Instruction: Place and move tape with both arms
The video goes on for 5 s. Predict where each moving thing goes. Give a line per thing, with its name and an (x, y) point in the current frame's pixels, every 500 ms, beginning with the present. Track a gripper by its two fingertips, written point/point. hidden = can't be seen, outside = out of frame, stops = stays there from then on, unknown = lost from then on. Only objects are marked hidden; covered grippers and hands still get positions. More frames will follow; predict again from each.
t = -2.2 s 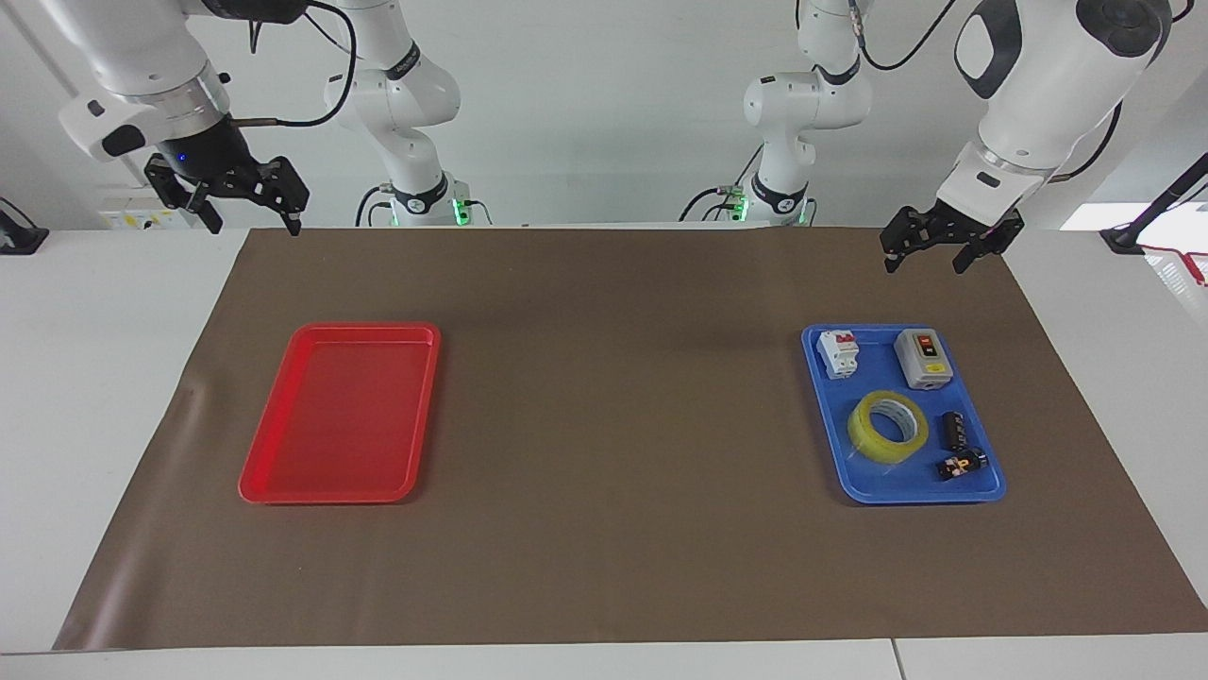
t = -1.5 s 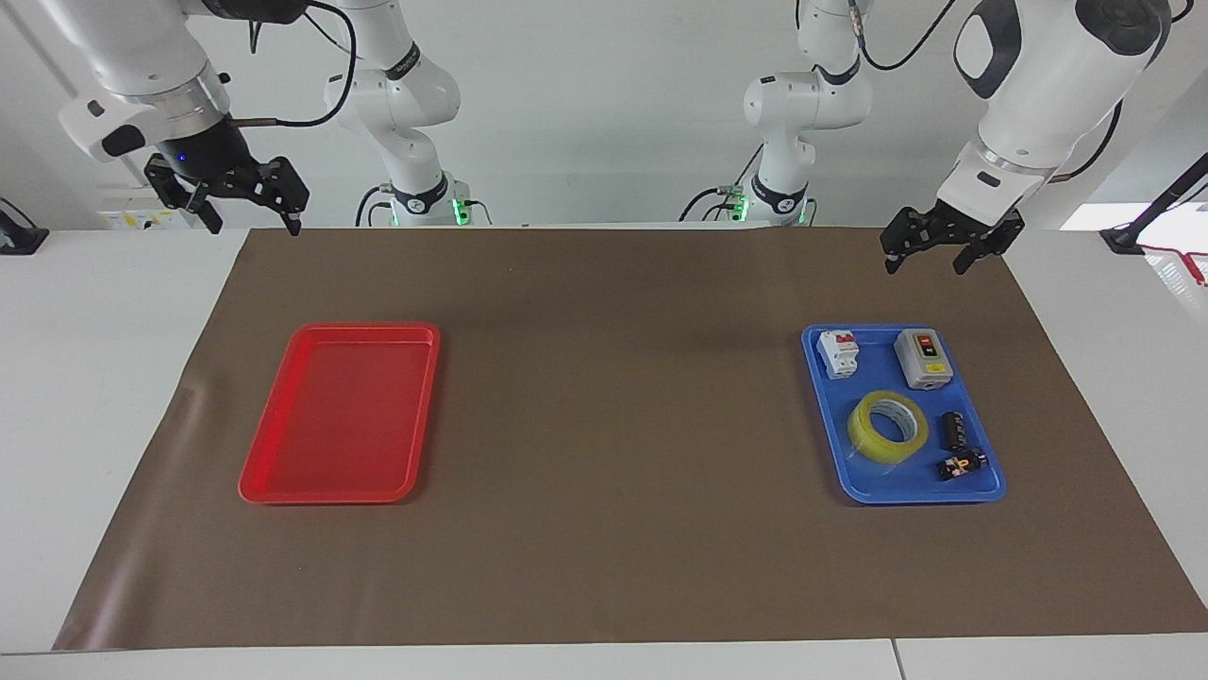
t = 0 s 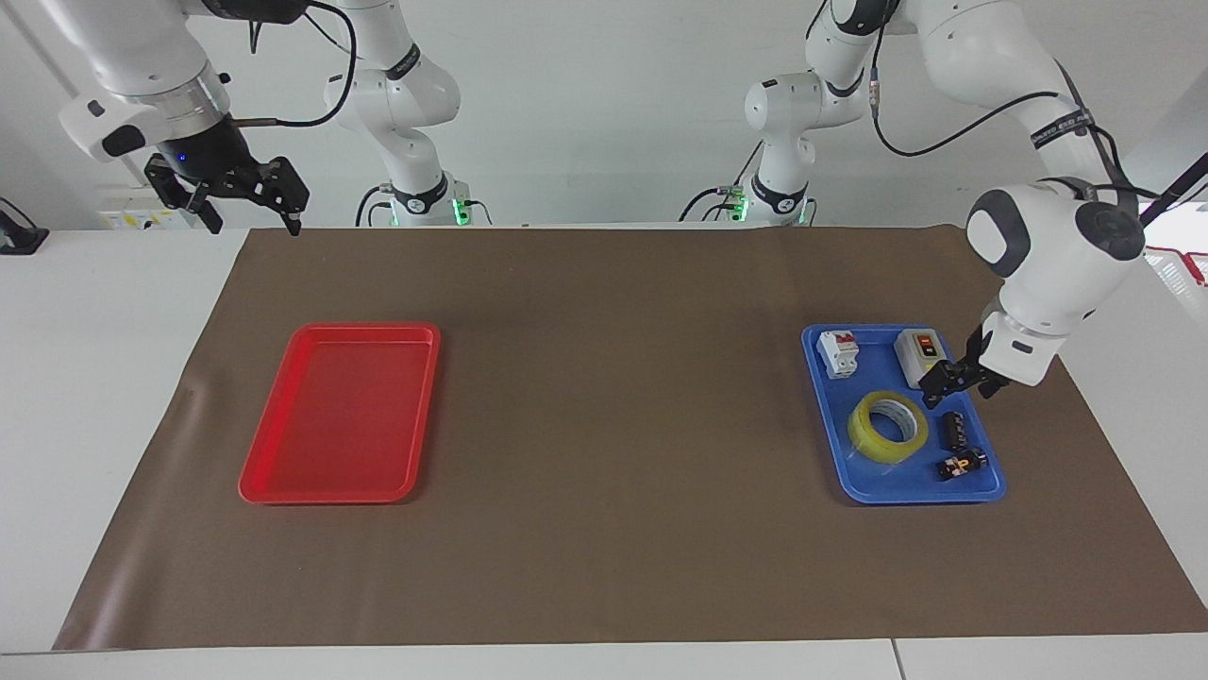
yellow tape roll: (887, 427) (887, 427) (888, 426) (889, 425) (878, 395) (694, 374) (600, 387) (588, 406) stops
robot's left gripper: (936, 401)/(988, 391) (912, 419)/(955, 409) (908, 421)/(936, 414) (912, 419)/(922, 417) (901, 388)/(912, 385) (710, 362)/(723, 358) (616, 384)/(628, 381) (606, 397)/(617, 394) (599, 395)/(620, 389) (658, 380)/(708, 358) (856, 304)/(911, 289)
robot's right gripper: (219, 227)/(294, 230) (219, 227)/(294, 230) (219, 227)/(294, 230) (219, 227)/(294, 230) (219, 227)/(294, 230) (219, 227)/(294, 230) (222, 228)/(295, 229) (219, 228)/(291, 229) (218, 233)/(291, 234) (224, 235)/(297, 235) (375, 298)/(444, 289)

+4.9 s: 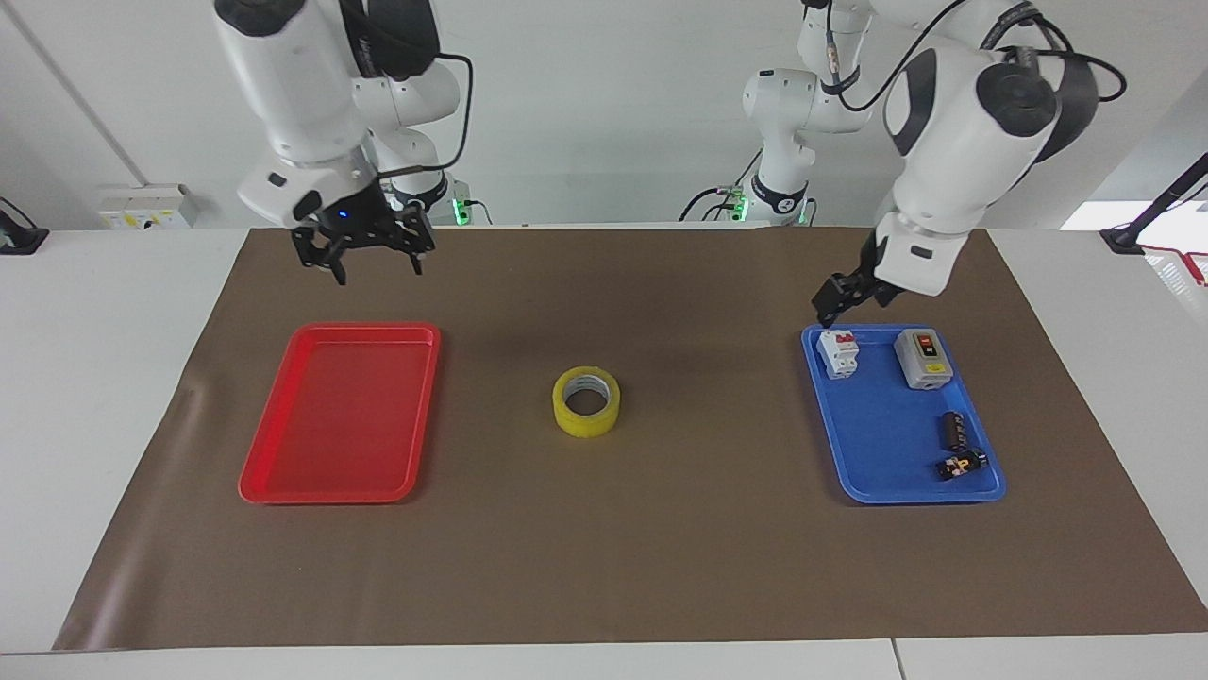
yellow tape roll: (585, 402) (585, 402) (585, 402) (584, 402) (558, 392) (436, 370) (374, 378) (352, 389) stops
robot's left gripper: (830, 319)/(883, 300) (902, 257)/(962, 251) (894, 253)/(953, 248) (887, 253)/(948, 249) (891, 253)/(951, 248) (885, 253)/(945, 249) stops
robot's right gripper: (343, 278)/(413, 269) (509, 374)/(566, 365) (525, 419)/(575, 405) (536, 419)/(571, 407) (535, 413)/(546, 409) (394, 387)/(407, 382) (312, 409)/(325, 404) (319, 410)/(331, 406) (303, 417)/(344, 405) (276, 351)/(342, 345) (243, 243)/(314, 245)

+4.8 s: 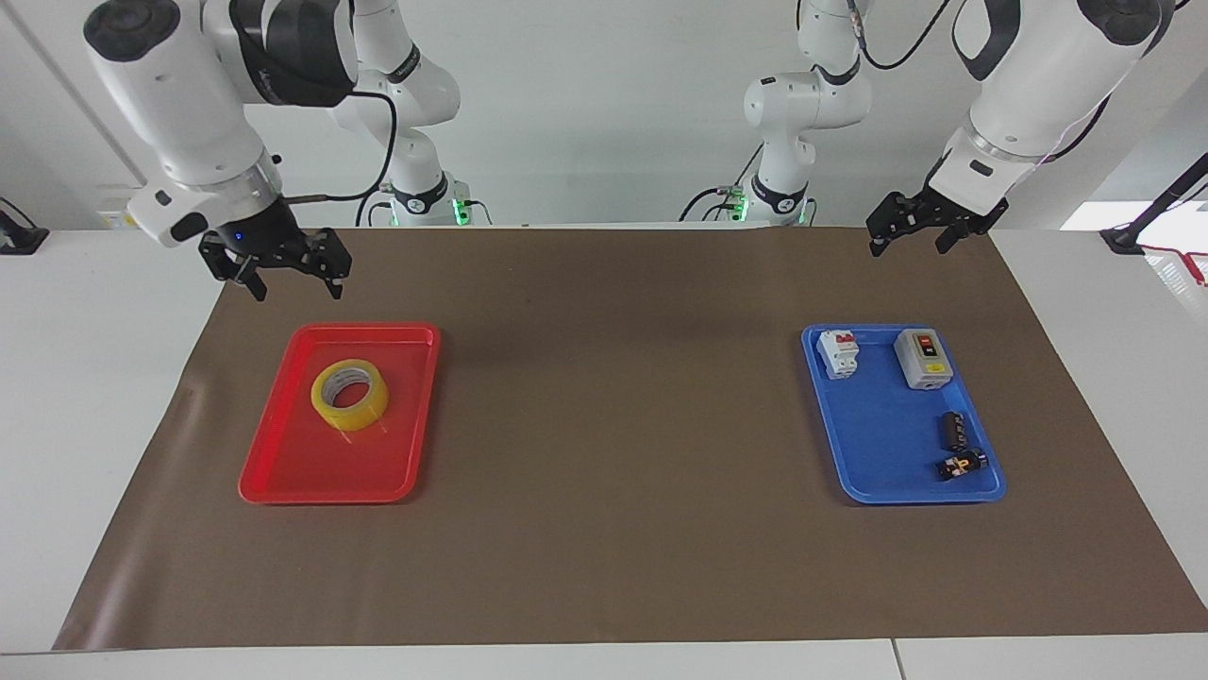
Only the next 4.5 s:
robot's right gripper: (265, 294)/(335, 293) (220, 218)/(289, 223) (206, 216)/(279, 222) (219, 227)/(291, 230) (223, 227)/(298, 227) (221, 232)/(296, 231) (207, 238)/(282, 239) (219, 233)/(292, 232) stops

